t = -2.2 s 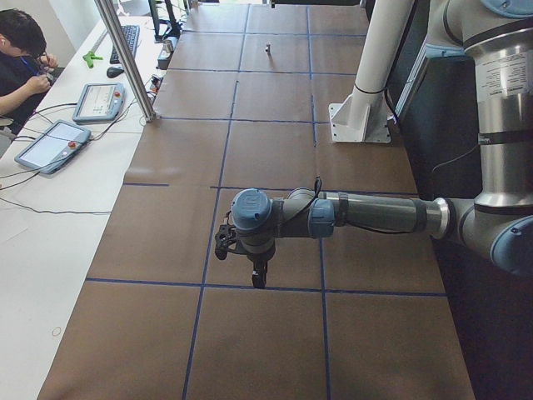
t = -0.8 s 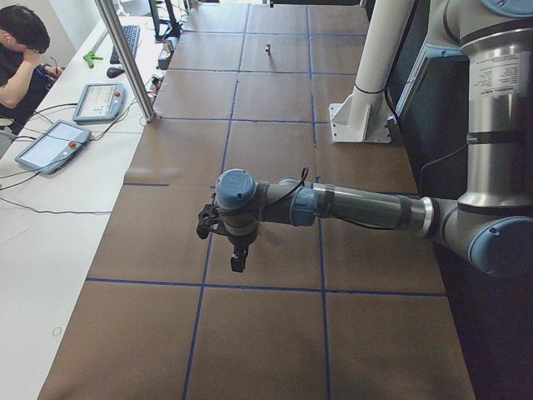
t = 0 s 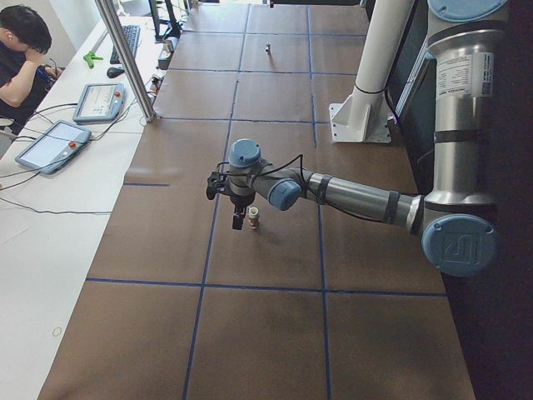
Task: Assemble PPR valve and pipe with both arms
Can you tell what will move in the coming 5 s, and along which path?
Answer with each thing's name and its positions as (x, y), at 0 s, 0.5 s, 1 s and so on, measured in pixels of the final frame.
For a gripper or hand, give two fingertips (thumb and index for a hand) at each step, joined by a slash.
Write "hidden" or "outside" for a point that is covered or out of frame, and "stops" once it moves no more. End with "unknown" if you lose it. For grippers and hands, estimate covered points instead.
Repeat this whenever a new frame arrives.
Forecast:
white and brass PPR valve: (254, 218) (254, 218) (254, 218) (254, 218) (254, 218) (255, 187) (256, 156) (257, 124) (260, 120) (262, 116) (264, 113)
hand on the left: (41, 55)/(43, 57) (41, 54)/(44, 56) (41, 54)/(45, 56) (41, 53)/(44, 55) (40, 53)/(42, 54) (41, 54)/(43, 56) (41, 55)/(44, 57) (42, 57)/(45, 58) (39, 64)/(41, 67) (35, 72)/(37, 76) (34, 81)/(35, 85)
robot's left gripper: (239, 228)/(244, 206) (247, 223)/(250, 202) (250, 223)/(252, 203) (252, 223)/(255, 203) (253, 220)/(255, 208) (254, 211)/(255, 203) (245, 170)/(246, 163) (256, 124)/(257, 118) (261, 106)/(261, 101) (264, 107)/(265, 103) (265, 110)/(265, 105)

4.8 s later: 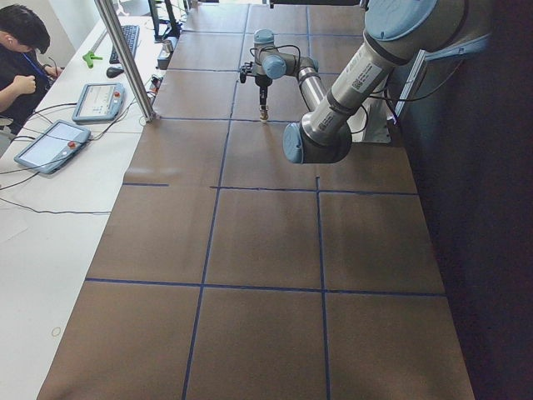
hand on the left: (33, 78)/(34, 82) (35, 87)/(36, 90) (37, 96)/(39, 99) stops
hand on the right: (46, 68)/(52, 74) (39, 66)/(44, 70) (31, 65)/(37, 67) (30, 66)/(36, 67) (42, 76)/(47, 76) (49, 82)/(55, 83) stops
robot's left gripper: (265, 110)/(265, 105) (265, 110)/(265, 104) (261, 106)/(262, 93) (251, 132)/(256, 118) (229, 183)/(240, 166) (227, 262)/(239, 236) (249, 290)/(257, 260) (249, 289)/(257, 260) (249, 288)/(256, 258) (249, 288)/(256, 258) (250, 283)/(256, 254)
robot's right gripper: (273, 9)/(272, 3) (273, 9)/(272, 3) (273, 10)/(271, 3) (271, 9)/(270, 3) (269, 8)/(266, 2) (266, 10)/(264, 4) (264, 18)/(263, 12) (267, 39)/(266, 32) (271, 48)/(268, 41) (269, 50)/(268, 45) (268, 50)/(267, 47)

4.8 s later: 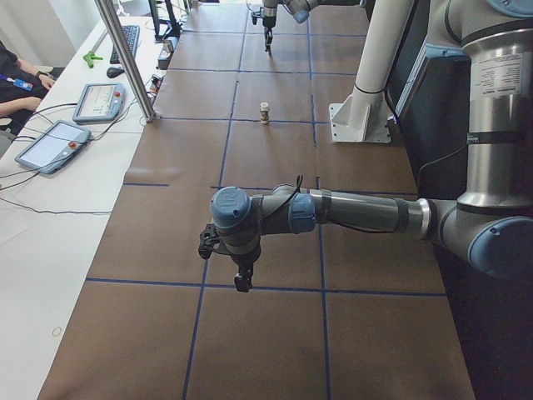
small metal pipe fitting: (268, 48) (266, 47) (257, 55) (248, 63) (250, 75) (257, 86) (263, 94) (264, 98) stops
robot's right gripper: (268, 50)/(268, 48) (266, 49)/(265, 47) (254, 55)/(253, 53) (245, 63)/(244, 61) (249, 75)/(248, 73) (257, 87)/(256, 84) (264, 95)/(263, 92) (265, 98)/(264, 94) stops

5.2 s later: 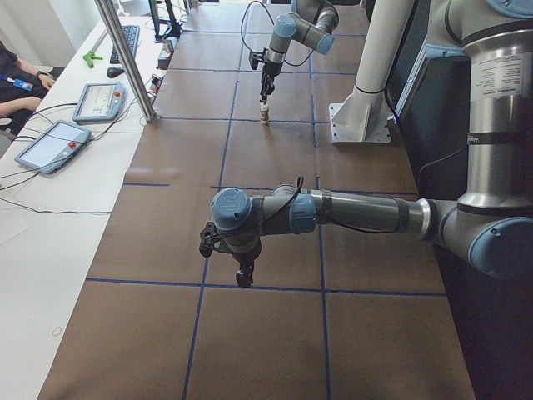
robot's right gripper: (264, 100)/(263, 97) (264, 101)/(263, 97) (264, 101)/(263, 98) (266, 102)/(264, 99) (266, 103)/(265, 99) (266, 104)/(265, 100) (266, 104)/(265, 100) (266, 104)/(264, 100) (266, 106)/(264, 97) (261, 99)/(258, 88) (239, 76)/(236, 66)

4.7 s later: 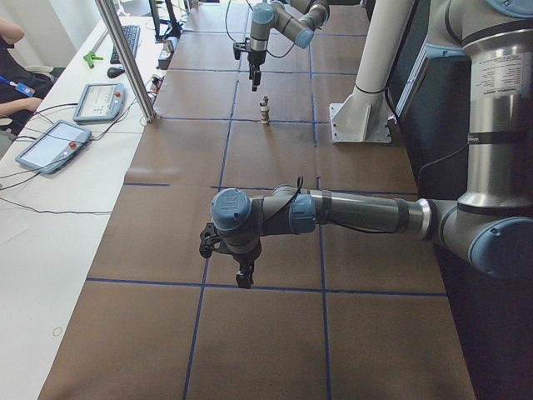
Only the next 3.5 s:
robot's left gripper: (250, 282)/(256, 252) (251, 284)/(256, 254) (254, 288)/(258, 258) (254, 288)/(258, 258) (255, 287)/(259, 257) (256, 288)/(260, 258) stops
robot's right gripper: (255, 92)/(252, 82) (232, 65)/(230, 56) (230, 30)/(227, 22) (245, 5)/outside (264, 3)/outside stops

